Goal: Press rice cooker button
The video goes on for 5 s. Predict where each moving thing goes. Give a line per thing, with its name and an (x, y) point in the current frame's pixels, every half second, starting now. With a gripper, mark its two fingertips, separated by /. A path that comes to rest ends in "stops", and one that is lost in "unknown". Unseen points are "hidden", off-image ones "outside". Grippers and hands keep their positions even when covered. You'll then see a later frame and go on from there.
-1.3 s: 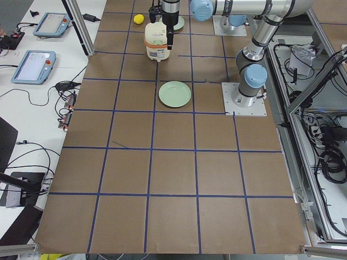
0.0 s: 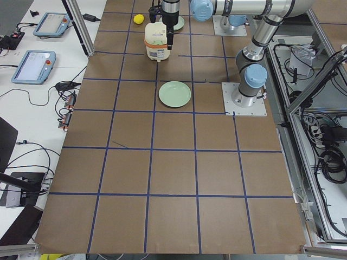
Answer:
left gripper: (159, 7)/(160, 7) (159, 7)/(160, 7) (159, 7)/(160, 7) (159, 8)/(160, 8) (158, 11)/(160, 11) (158, 14)/(160, 14) (158, 16)/(159, 16) (157, 18)/(159, 18) (157, 20)/(159, 20) (157, 22)/(159, 22) (157, 23)/(158, 23)

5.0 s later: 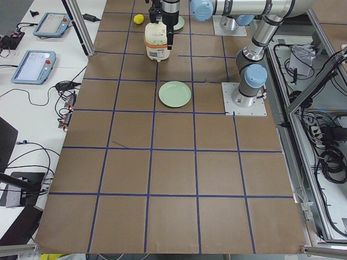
left gripper: (157, 23)/(158, 23) (156, 24)/(158, 24) (156, 24)/(158, 24) (156, 25)/(158, 25) (156, 23)/(158, 23) (157, 20)/(158, 20) (157, 16)/(159, 16) (158, 13)/(159, 13) (158, 10)/(160, 10) stops

